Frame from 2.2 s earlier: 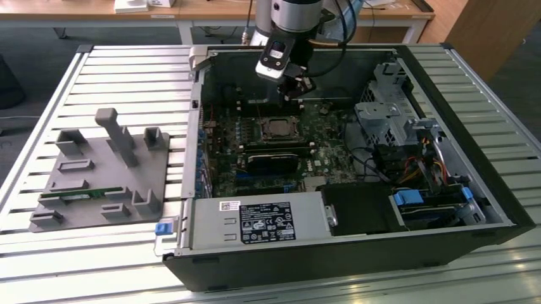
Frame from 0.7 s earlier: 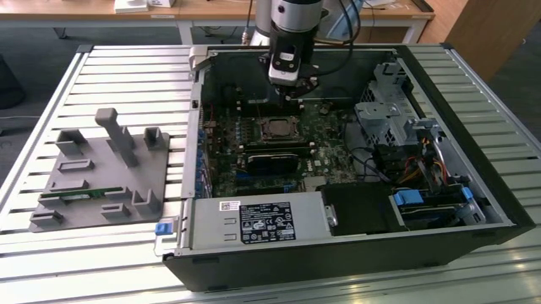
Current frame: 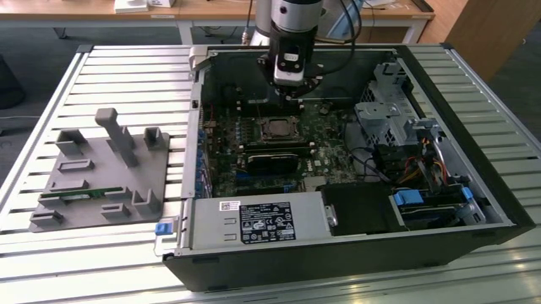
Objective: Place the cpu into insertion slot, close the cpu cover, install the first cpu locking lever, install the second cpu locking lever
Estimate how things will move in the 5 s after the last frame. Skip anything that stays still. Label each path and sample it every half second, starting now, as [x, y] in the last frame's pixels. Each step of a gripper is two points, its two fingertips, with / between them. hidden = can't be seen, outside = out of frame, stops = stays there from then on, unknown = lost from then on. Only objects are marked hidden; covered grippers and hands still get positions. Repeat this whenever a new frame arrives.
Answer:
gripper: [283, 111]/[283, 110] [283, 111]/[283, 110] [283, 111]/[283, 111] [283, 111]/[282, 111] [282, 111]/[282, 111] [282, 111]/[282, 111] [282, 112]/[282, 112] [282, 112]/[282, 112] [282, 112]/[281, 112] [277, 113]/[276, 113] [271, 113]/[271, 113]

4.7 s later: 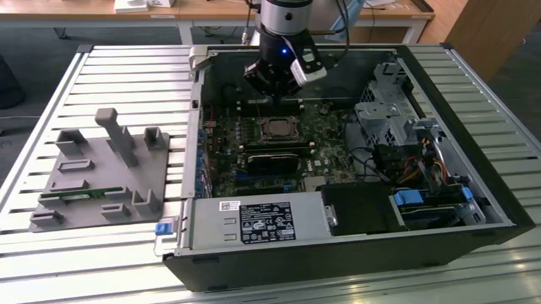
gripper: [274, 113]/[274, 113] [270, 113]/[270, 113] [267, 113]/[267, 113] [263, 114]/[262, 114] [261, 114]/[261, 114] [260, 114]/[259, 114] [260, 114]/[259, 114] [260, 114]/[259, 114] [258, 114]/[258, 114] [256, 114]/[256, 114] [254, 114]/[254, 114]

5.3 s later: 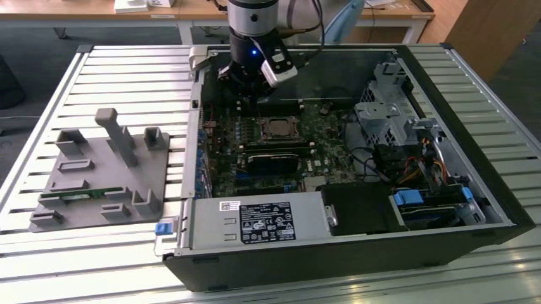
metal cpu locking lever: [258, 110] [258, 110] [258, 110] [258, 110] [258, 110] [260, 109] [264, 108] [271, 110] stops
gripper: [253, 113]/[252, 113] [252, 111]/[251, 111] [251, 109]/[251, 109] [250, 108]/[249, 108] [250, 107]/[250, 107] [255, 106]/[254, 106] [261, 106]/[260, 106] [264, 106]/[264, 106] [264, 105]/[264, 105] [265, 107]/[265, 107] [270, 109]/[270, 109]

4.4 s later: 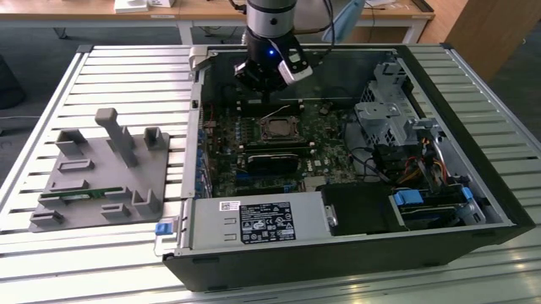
gripper: [265, 107]/[264, 107] [269, 109]/[269, 109] [272, 109]/[272, 109] [273, 109]/[273, 109] [275, 111]/[274, 111] [277, 111]/[277, 111] [279, 112]/[279, 112] [281, 113]/[281, 113] [283, 114]/[282, 114] stops

